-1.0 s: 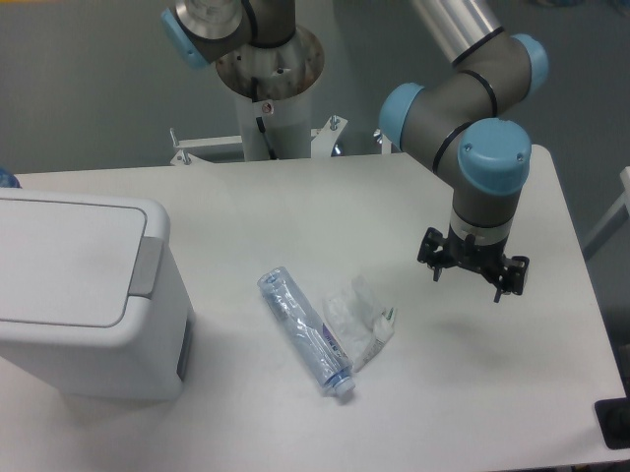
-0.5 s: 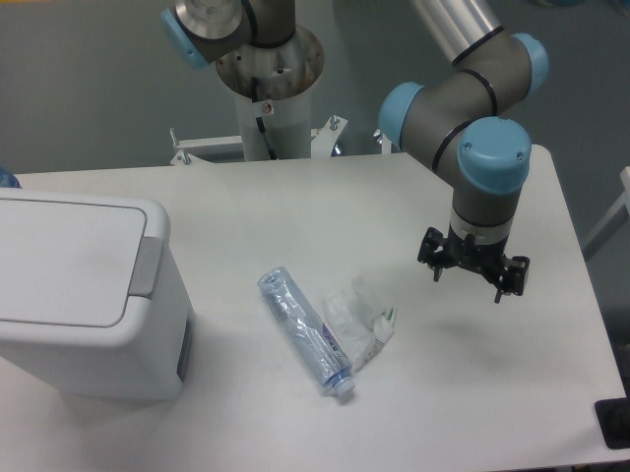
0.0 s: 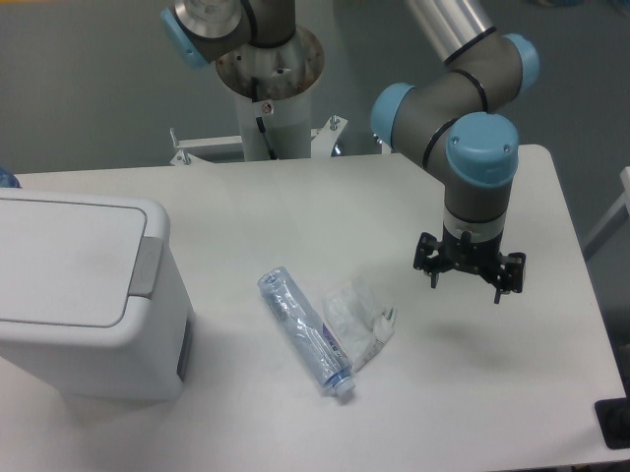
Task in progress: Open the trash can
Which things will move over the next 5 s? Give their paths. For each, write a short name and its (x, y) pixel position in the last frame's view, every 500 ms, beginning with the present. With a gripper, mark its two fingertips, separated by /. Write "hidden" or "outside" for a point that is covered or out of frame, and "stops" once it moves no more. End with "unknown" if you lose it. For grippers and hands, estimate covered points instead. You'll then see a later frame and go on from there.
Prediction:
gripper: (493, 300)/(435, 285) (489, 309)/(425, 303) (458, 309)/(389, 303) (378, 329)/(303, 326) (266, 318)/(186, 307) (239, 292)/(161, 280) (227, 296)/(151, 284) (223, 298)/(148, 285) (223, 299)/(148, 286) (240, 302)/(162, 291) (367, 316)/(295, 313)

